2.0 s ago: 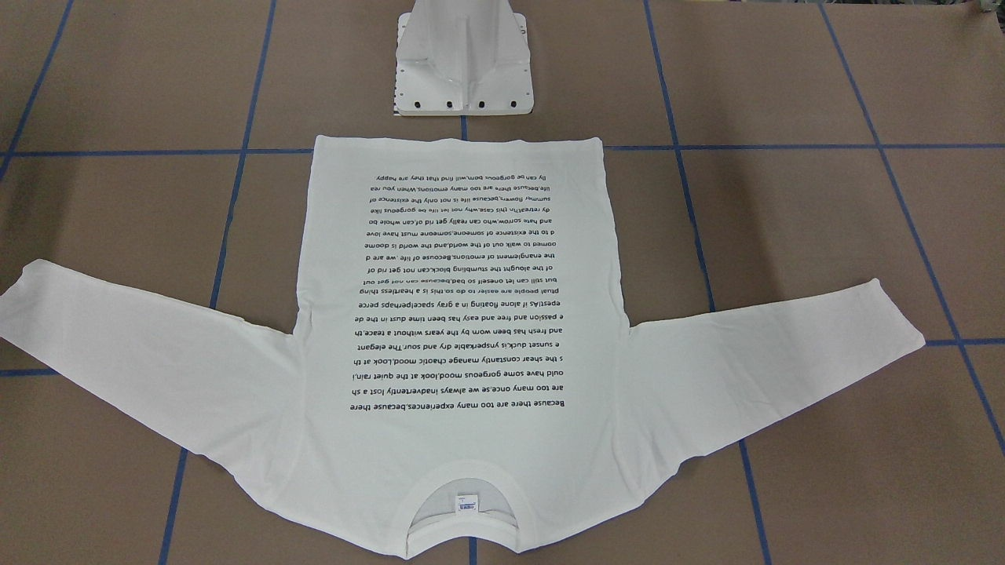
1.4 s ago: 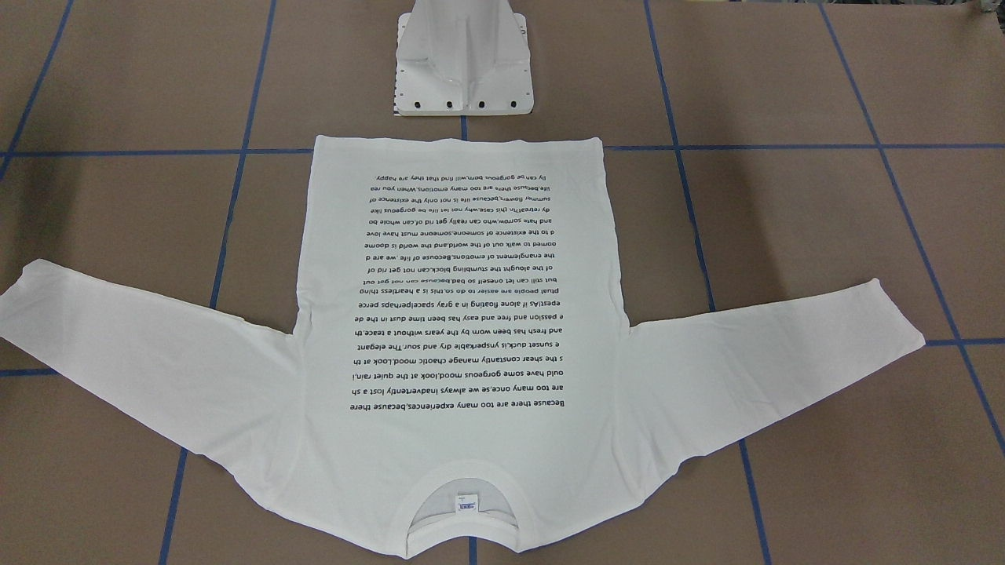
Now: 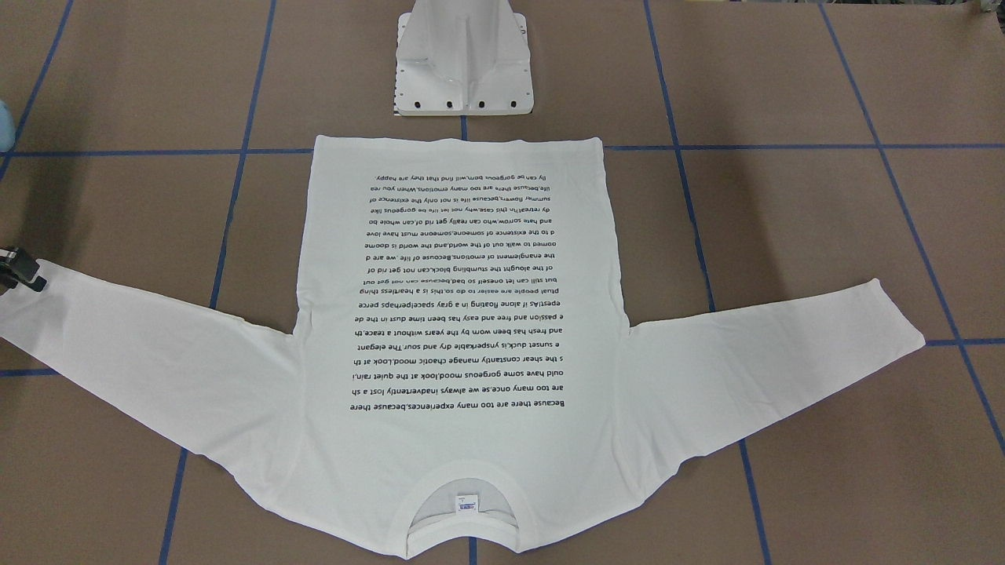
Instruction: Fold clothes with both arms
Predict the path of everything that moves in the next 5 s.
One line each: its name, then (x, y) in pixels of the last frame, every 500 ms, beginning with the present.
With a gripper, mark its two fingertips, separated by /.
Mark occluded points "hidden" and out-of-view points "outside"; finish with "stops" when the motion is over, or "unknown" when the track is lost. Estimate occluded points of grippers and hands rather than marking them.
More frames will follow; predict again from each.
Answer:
white long-sleeved shirt with black text: (462, 350) (462, 349) (466, 349) (472, 351) (478, 351) (485, 351) (492, 350) stops
robot's left gripper: outside outside outside outside outside outside outside outside outside (1003, 260)/(956, 254) (951, 301)/(909, 301)
robot's right gripper: (46, 287)/(15, 283) (35, 277)/(33, 277) (53, 275)/(52, 275) (131, 316)/(130, 316) (248, 342)/(247, 342) (417, 356)/(415, 355) (572, 342)/(570, 342) (608, 322)/(605, 321) (647, 315)/(595, 303) (584, 281)/(527, 264) (490, 266)/(439, 250)

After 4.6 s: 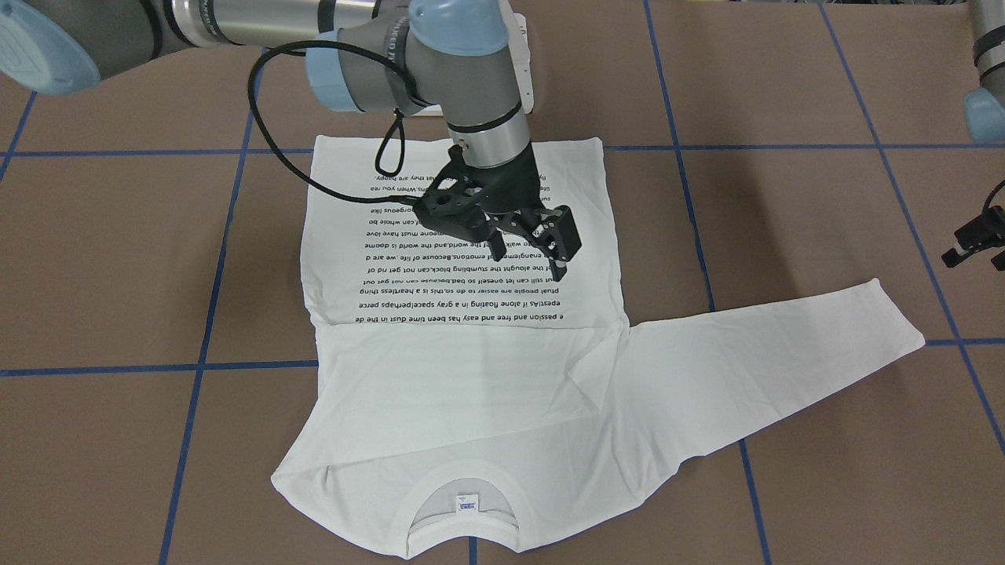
white long-sleeved shirt with black text: (496, 350) (496, 350) (496, 350) (496, 350) (496, 350) (496, 350) (493, 352) (482, 351) (473, 350) (468, 350) (463, 350)
robot's left gripper: (993, 266)/(947, 263) (941, 303)/(901, 303) (895, 299)/(862, 299) (881, 293)/(853, 293) (883, 286)/(856, 286) (864, 287)/(862, 287) (812, 298)/(811, 298) (644, 315)/(643, 315) (488, 305)/(488, 305) (378, 301)/(377, 301) (353, 293)/(352, 293)
robot's right gripper: (562, 277)/(506, 259) (486, 266)/(435, 250) (475, 269)/(424, 253) (471, 271)/(420, 254) (470, 271)/(420, 254) (468, 271)/(418, 255) (447, 270)/(398, 253) (357, 285)/(309, 267) (302, 281)/(254, 263) (242, 269)/(190, 255) (224, 264)/(172, 249)

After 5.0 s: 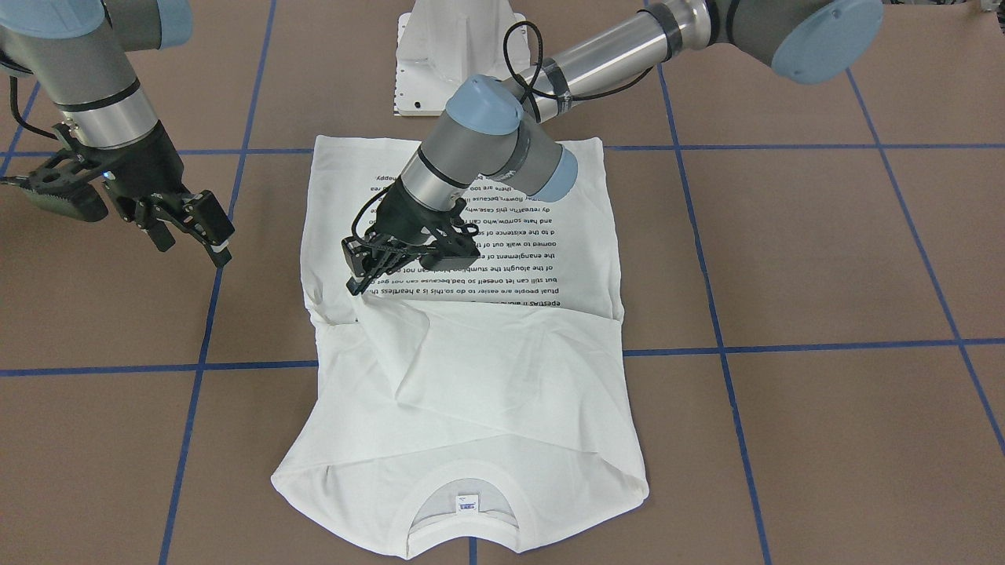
robot's left gripper: (352, 293)/(351, 293) (337, 288)/(335, 288) (374, 284)/(335, 282) (428, 270)/(388, 262) (508, 266)/(469, 261) (543, 254)/(503, 251) stops
robot's right gripper: (224, 264)/(172, 249) (224, 263)/(172, 249) (252, 257)/(200, 244) (348, 212)/(298, 204) (382, 149)/(338, 138) (353, 131)/(314, 116) (337, 134)/(304, 118) (337, 137)/(305, 120) (341, 141)/(309, 124) (339, 144)/(311, 130) (335, 147)/(311, 134)

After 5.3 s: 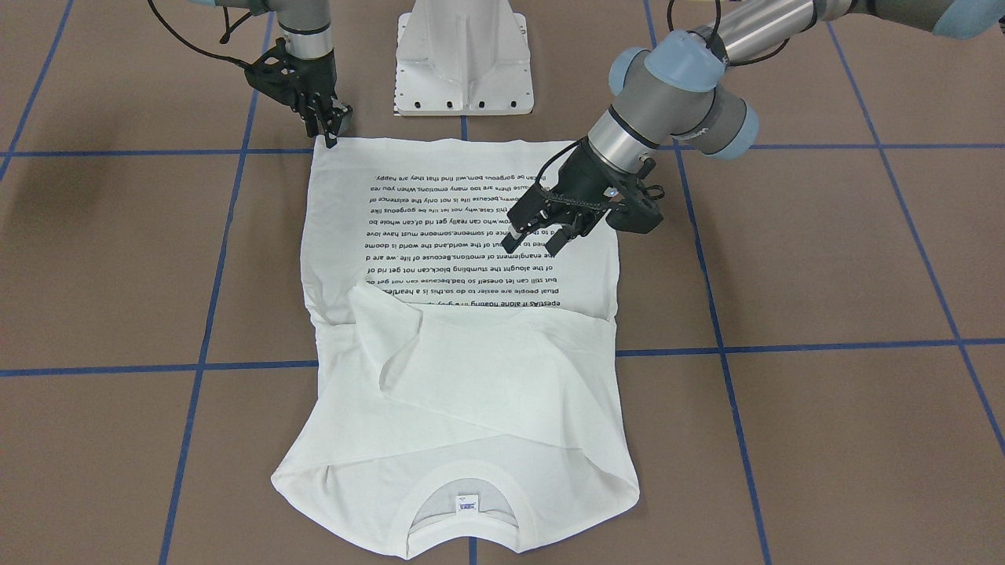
white long-sleeved shirt with black text: (460, 350) (460, 349) (460, 348) (460, 348) (460, 348) (460, 348) (460, 346) (462, 337) (462, 321) (462, 309) (464, 338)
robot's left gripper: (547, 254)/(507, 251) (547, 248)/(507, 245) (570, 195)/(529, 202) (615, 148)/(578, 162) (613, 139)/(582, 153) (601, 143)/(586, 150) (590, 142)/(589, 142) (577, 113)/(577, 113) (569, 76)/(568, 76) (561, 102)/(561, 102) (573, 198)/(573, 198)
robot's right gripper: (331, 146)/(315, 137) (324, 142)/(324, 141) (324, 138)/(324, 138) (324, 139)/(323, 139) (324, 139)/(323, 139) (323, 139)/(322, 139) (324, 139)/(323, 139) (326, 125)/(326, 125) (317, 87)/(316, 87) (314, 112)/(314, 111) (315, 185)/(315, 184)

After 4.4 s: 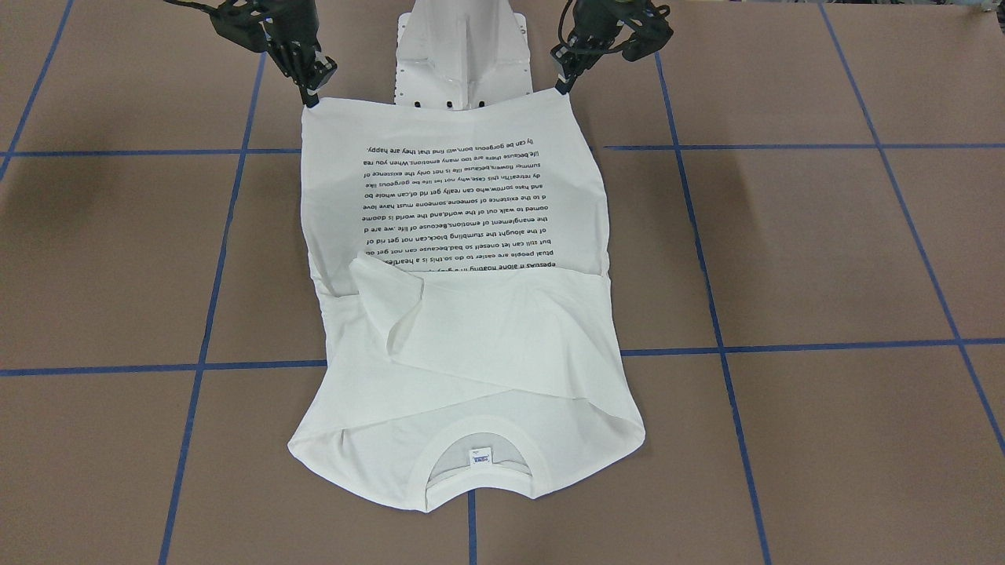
white long-sleeved shirt with black text: (462, 306) (464, 334) (466, 362) (466, 371) (469, 377) (473, 383) stops
robot's left gripper: (561, 94)/(561, 94) (571, 187)/(570, 187) (616, 270)/(615, 270) (639, 327)/(639, 327) (637, 382)/(637, 382) (661, 411)/(660, 411) (670, 427)/(670, 427) (668, 436)/(665, 437) (679, 434)/(660, 439) (682, 431)/(664, 436) (688, 427)/(670, 431)
robot's right gripper: (313, 106)/(312, 105) (318, 175)/(317, 174) (268, 262)/(267, 261) (261, 343)/(261, 343) (279, 403)/(279, 402) (295, 399)/(294, 398) (297, 401)/(296, 401) (297, 404)/(295, 403) (292, 406)/(275, 395) (310, 320)/(286, 306) (344, 273)/(318, 256)

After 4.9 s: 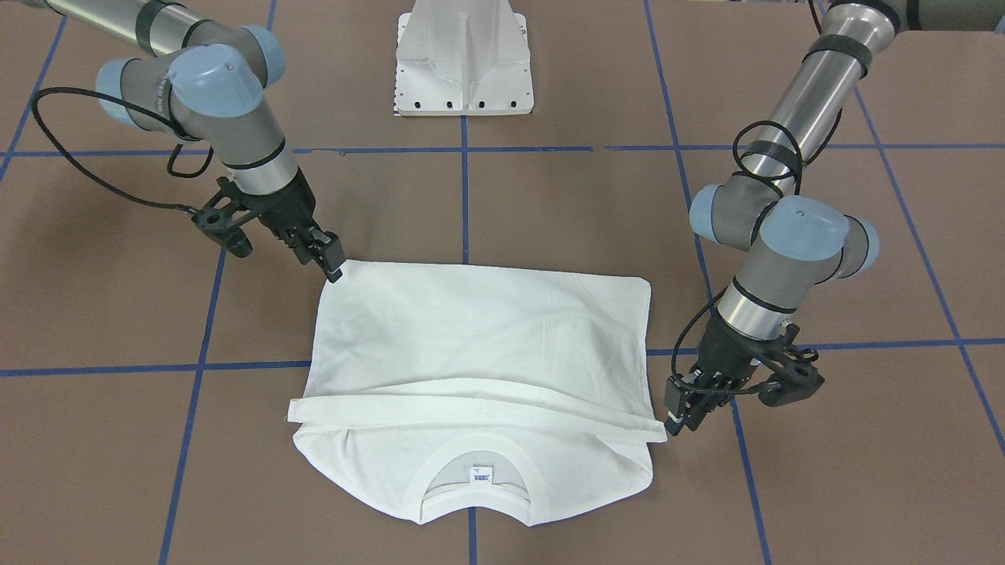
white long-sleeved shirt with black text: (477, 389) (477, 389) (477, 389) (477, 388) (465, 357) (428, 268) (400, 202) stops
robot's left gripper: (688, 427)/(670, 432) (689, 426)/(672, 430) (694, 425)/(676, 430) (694, 425)/(677, 430) (683, 417)/(666, 420) (641, 345)/(625, 346) (598, 249)/(580, 247) (590, 214)/(558, 220) (579, 205)/(547, 221) stops
robot's right gripper: (337, 278)/(311, 261) (354, 267)/(329, 250) (351, 272)/(334, 260) (343, 267)/(342, 267) (360, 212)/(359, 212) (368, 92)/(367, 91) (361, 49)/(351, 45) (379, 75)/(338, 55) (378, 118)/(336, 96) (384, 146)/(343, 124) (384, 150)/(344, 128)

